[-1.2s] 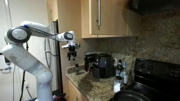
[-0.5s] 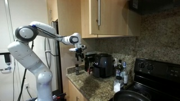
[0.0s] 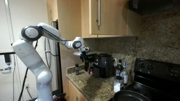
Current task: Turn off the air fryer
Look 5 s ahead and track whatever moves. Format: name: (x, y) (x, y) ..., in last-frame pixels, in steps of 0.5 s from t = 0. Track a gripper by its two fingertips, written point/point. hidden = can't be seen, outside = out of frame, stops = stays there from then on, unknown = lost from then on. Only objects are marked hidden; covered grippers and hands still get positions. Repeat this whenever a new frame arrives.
gripper: (88, 63)/(84, 62) (89, 65)/(84, 63) (90, 64)/(86, 63) (90, 64)/(86, 63) (92, 63)/(87, 62) (93, 64)/(88, 63) (93, 64)/(88, 63) (93, 63)/(89, 63) stops

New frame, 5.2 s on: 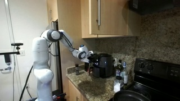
gripper: (94, 64)/(90, 63) (96, 63)/(91, 62) (95, 64)/(90, 63) (94, 64)/(90, 63) (94, 64)/(90, 62) (94, 63)/(90, 61) (96, 63)/(92, 61) (95, 63)/(91, 62) (95, 63)/(91, 61) (95, 63)/(91, 62) (90, 67)/(86, 66)

